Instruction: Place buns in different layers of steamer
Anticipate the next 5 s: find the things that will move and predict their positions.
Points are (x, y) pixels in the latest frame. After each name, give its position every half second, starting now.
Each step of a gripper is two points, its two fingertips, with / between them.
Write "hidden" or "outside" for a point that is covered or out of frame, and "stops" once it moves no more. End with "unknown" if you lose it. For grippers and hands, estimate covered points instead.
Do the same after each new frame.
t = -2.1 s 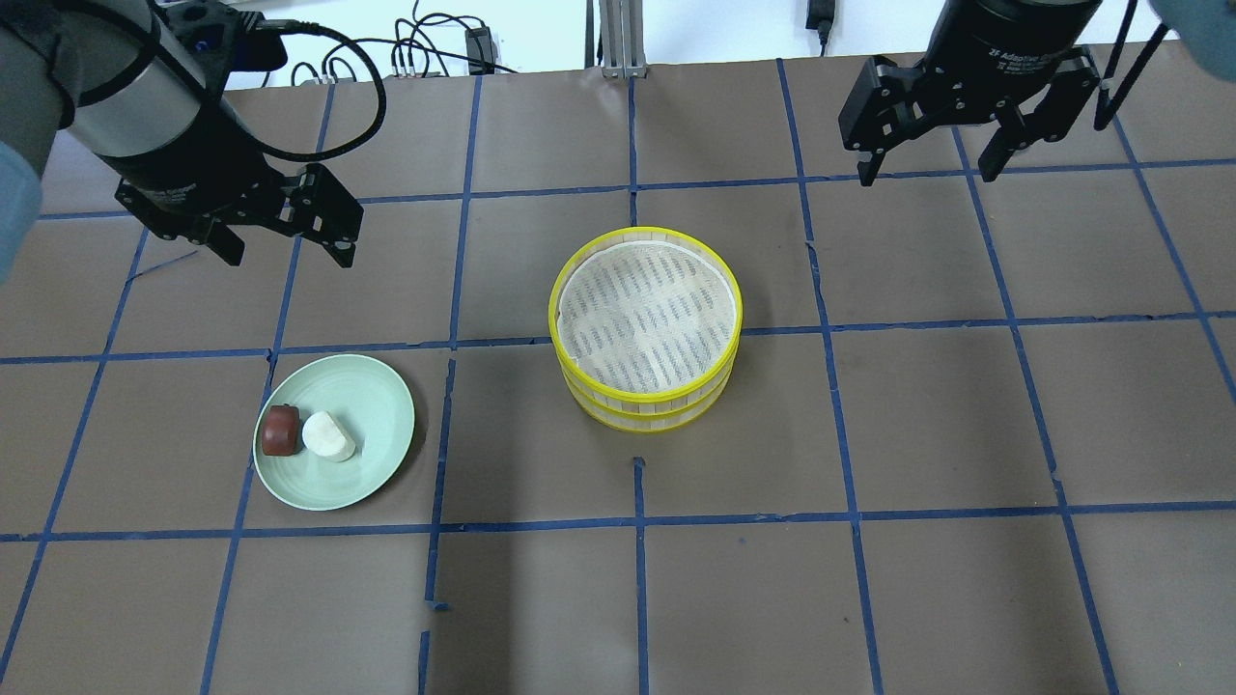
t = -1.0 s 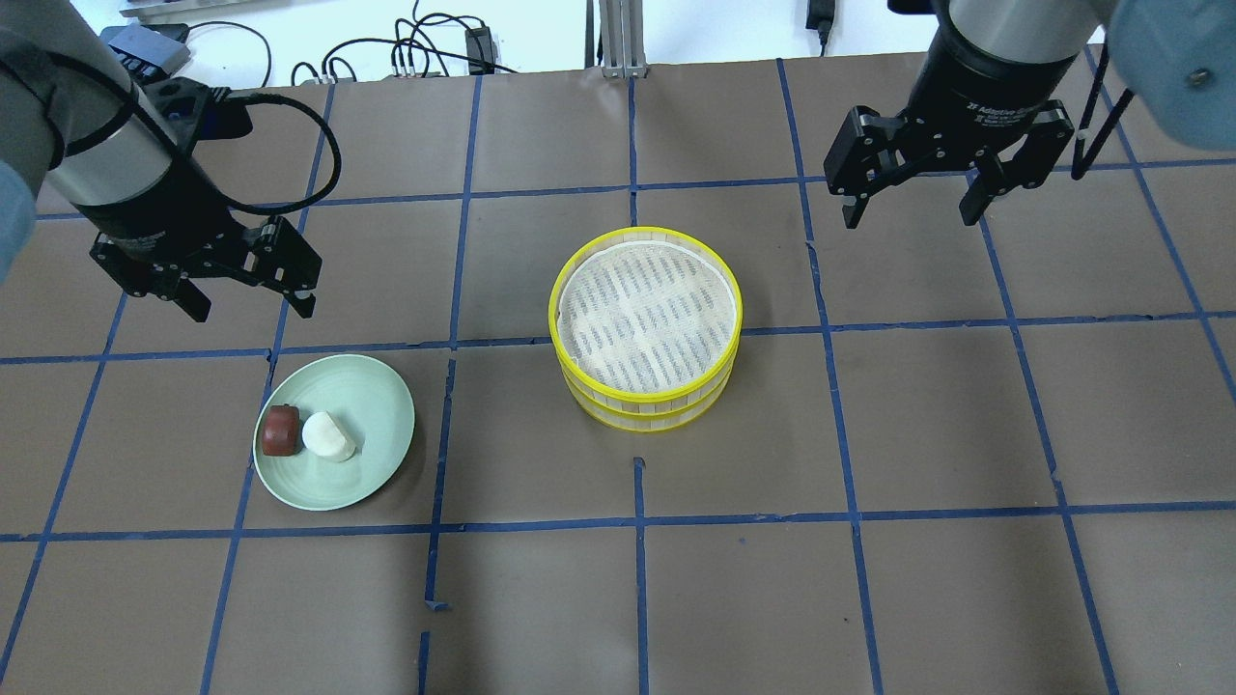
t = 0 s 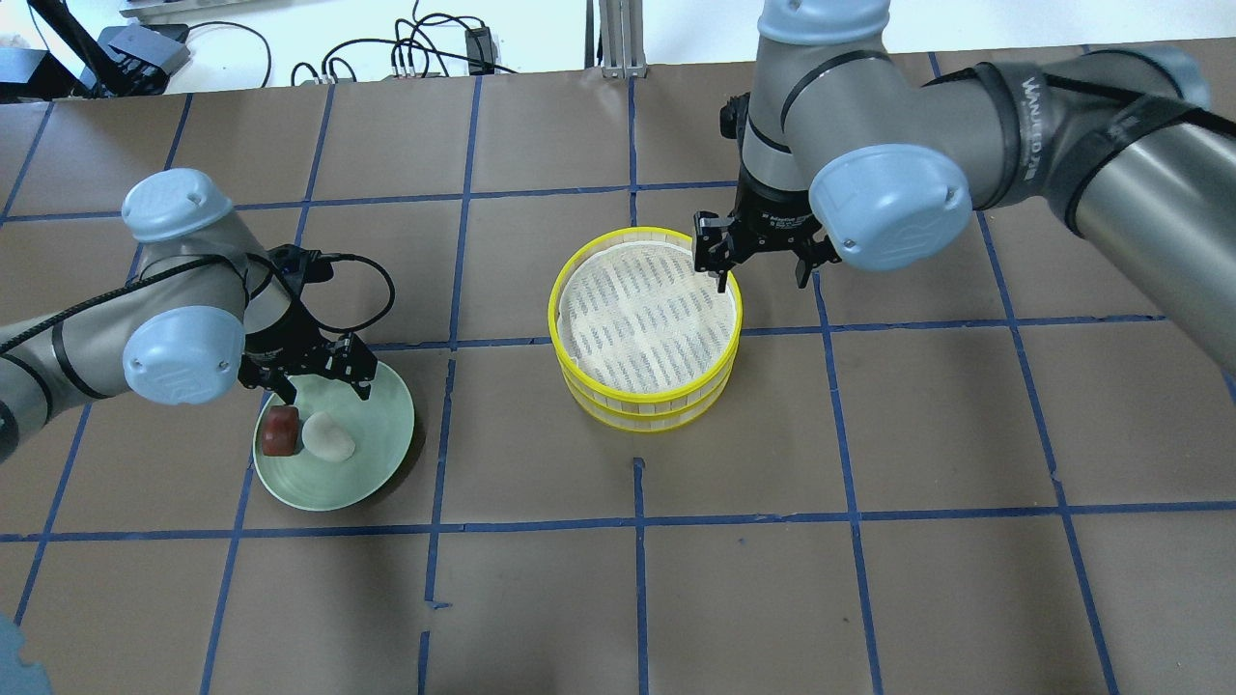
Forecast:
white bun: (328, 436) (328, 436) (328, 436) (326, 413) (321, 344) (454, 282) (573, 278) (639, 305) (631, 319) (640, 315) hidden
yellow-rimmed steamer tray: (645, 319) (645, 319) (645, 319) (652, 314) (717, 295) (842, 287) (899, 292) (900, 300) (890, 291) (777, 261) (672, 279)
robot's left gripper: (292, 400)/(360, 395) (300, 423)/(367, 418) (296, 434)/(360, 429) (322, 426)/(340, 425) (311, 318)/(319, 317) (433, 254)/(440, 252) (608, 260)/(613, 258) (640, 303)/(676, 289) (525, 253)/(597, 237) (310, 302)/(387, 297) (218, 406)/(292, 404)
robot's right gripper: (724, 281)/(797, 277) (705, 299)/(770, 300) (717, 310)/(755, 312) (738, 314)/(745, 314) (820, 285)/(827, 285) (964, 262)/(971, 261) (992, 283)/(998, 283) (990, 288)/(997, 288) (981, 279)/(988, 279) (881, 257)/(888, 258) (756, 287)/(762, 289)

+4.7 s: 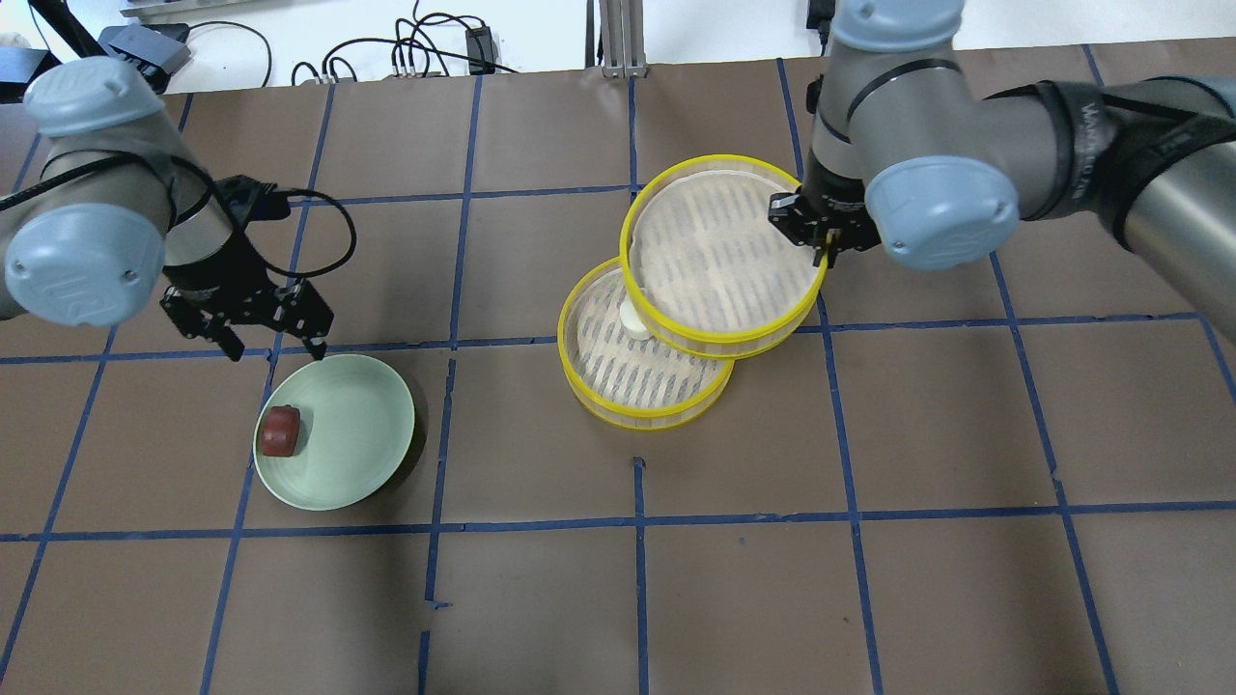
brown bun: (280, 430) (280, 430) (280, 430) (304, 382) (329, 333) (357, 281) (398, 230) (454, 210) (564, 210) (608, 239) (626, 280)
yellow-rimmed steamer tray: (722, 257) (647, 293) (649, 315) stops
robot's left gripper: (241, 358)/(318, 357) (224, 419)/(295, 417) (238, 426)/(306, 424) (278, 436)/(299, 435) (297, 369)/(303, 369) (351, 278)/(358, 278) (392, 223)/(398, 221) (458, 206)/(464, 203) (553, 208)/(559, 204) (602, 232)/(608, 228) (581, 259)/(627, 229)
robot's right gripper: (821, 260)/(828, 260) (741, 302)/(747, 304) (741, 325)/(747, 326) (739, 324)/(746, 325) (736, 328)/(742, 329) (736, 329)/(743, 330) (736, 328)/(743, 329) (730, 297)/(778, 304) (859, 205)/(954, 206) (862, 182)/(974, 179) (860, 206)/(971, 199)

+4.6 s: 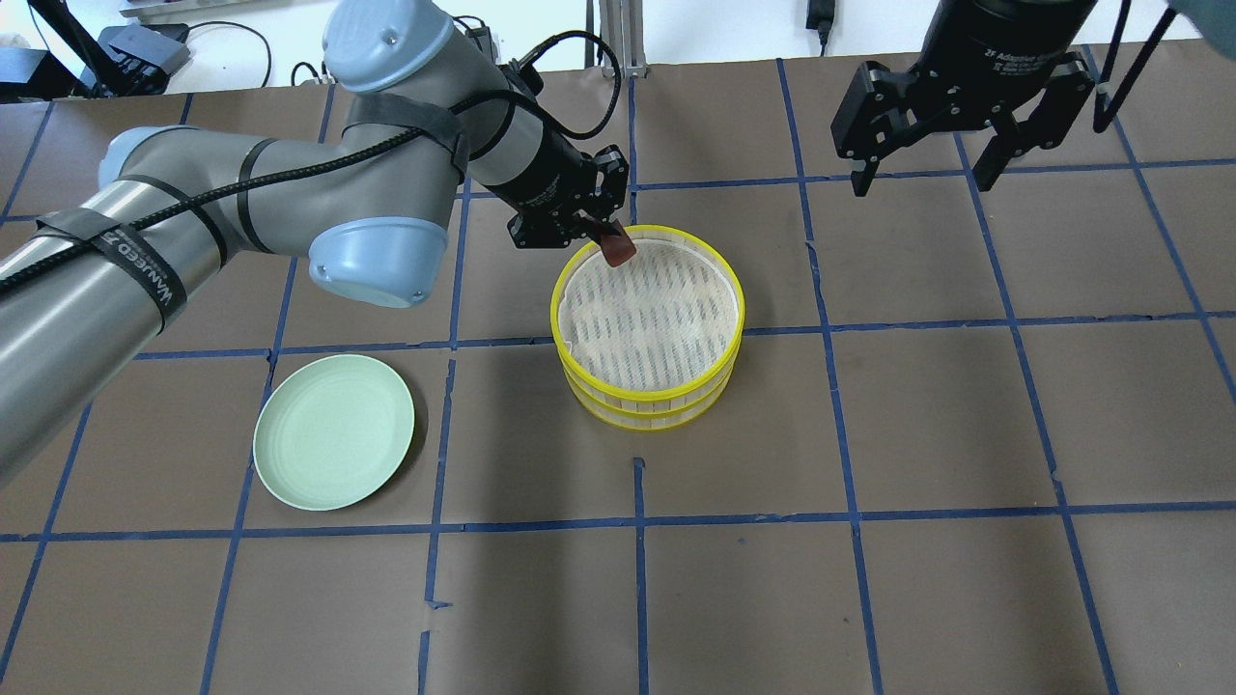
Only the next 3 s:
brown bun: (614, 243) (628, 287) (643, 330) (654, 366) stops
robot's left gripper: (604, 237)/(610, 232) (574, 262)/(631, 224) (562, 263)/(630, 221) (446, 219)/(524, 197) (268, 252)/(363, 236) (220, 272)/(326, 257) (218, 276)/(324, 261)

